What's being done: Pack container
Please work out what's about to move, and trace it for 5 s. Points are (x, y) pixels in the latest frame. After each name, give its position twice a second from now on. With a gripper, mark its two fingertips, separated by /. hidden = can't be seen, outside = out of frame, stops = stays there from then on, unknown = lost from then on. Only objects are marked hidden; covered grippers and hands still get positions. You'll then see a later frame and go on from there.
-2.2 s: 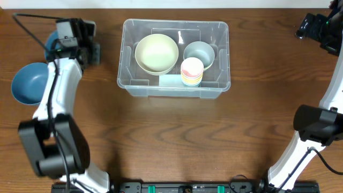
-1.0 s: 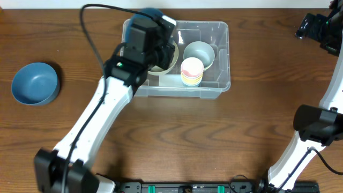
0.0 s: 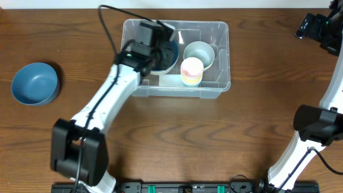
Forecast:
dark blue bowl: (35, 84) (35, 84) (35, 84) (36, 84) (41, 83) (43, 83) (44, 83) (44, 83) (44, 82) (43, 82) (65, 72)
robot's left gripper: (159, 46)/(168, 51) (96, 42)/(108, 44) (52, 68)/(64, 67) (41, 77)/(53, 74) (47, 80)/(58, 78) (50, 77)/(60, 75) (51, 70)/(62, 69) (60, 64)/(68, 64) (58, 70)/(66, 69) (65, 77)/(66, 77) (61, 54)/(62, 53)

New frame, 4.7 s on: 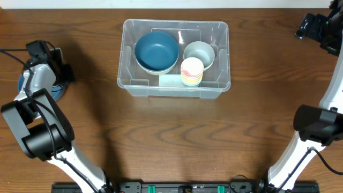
dark blue bowl: (42, 82) (81, 65) (119, 47) (158, 30) (153, 35) (151, 41) (152, 45) (154, 48) stops
robot's left gripper: (65, 77)/(66, 77) (66, 36)/(66, 36) (164, 35)/(165, 35) (181, 45)/(181, 46) (175, 50)/(175, 50) (170, 49)/(172, 50) (167, 47)/(176, 55) (143, 31)/(163, 42) (102, 55)/(138, 69) (78, 133)/(112, 145) (48, 158)/(85, 148)

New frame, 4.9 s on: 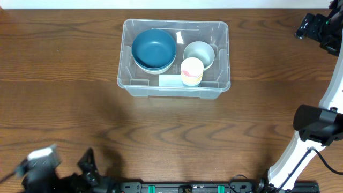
robot's left gripper: (54, 156)/(92, 150) (45, 124)/(79, 114) (79, 102)/(110, 100) (92, 108)/(121, 108) stops
robot's right gripper: (300, 36)/(329, 50) (300, 36)/(330, 50) (300, 36)/(330, 50) (300, 36)/(330, 50) (300, 36)/(330, 50) (300, 36)/(330, 50) (309, 32)/outside (292, 65)/(331, 77) (287, 63)/(324, 66) (265, 94)/(299, 93) (250, 104)/(279, 103)

